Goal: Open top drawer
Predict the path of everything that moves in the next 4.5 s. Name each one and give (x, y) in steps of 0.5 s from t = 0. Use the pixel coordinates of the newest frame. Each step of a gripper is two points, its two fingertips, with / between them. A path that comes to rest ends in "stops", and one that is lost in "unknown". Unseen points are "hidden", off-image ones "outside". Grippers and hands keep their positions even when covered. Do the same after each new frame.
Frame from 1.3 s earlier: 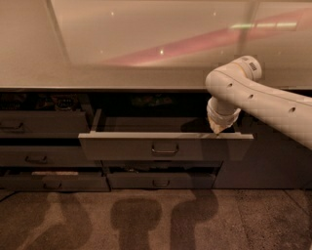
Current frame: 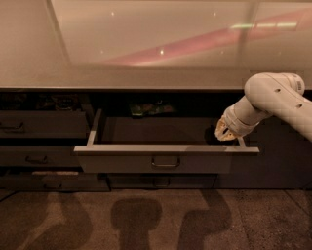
gray drawer: (166, 141) (166, 143) (166, 143) (166, 149) (167, 159) (167, 166) (168, 172) (168, 181) (169, 184) (169, 184)
green chip bag: (152, 106) (151, 108) (151, 108) (151, 114) (150, 124) (150, 131) (150, 137) (150, 150) (150, 155) (150, 155)
robot gripper: (216, 134)/(219, 139) (217, 136)/(220, 142) (219, 142)/(223, 146) (211, 128)/(230, 158) (206, 125)/(239, 176) (209, 136)/(244, 188) (212, 146)/(250, 201) (224, 157)/(258, 220) (228, 159)/(261, 224) (230, 141)/(264, 210)

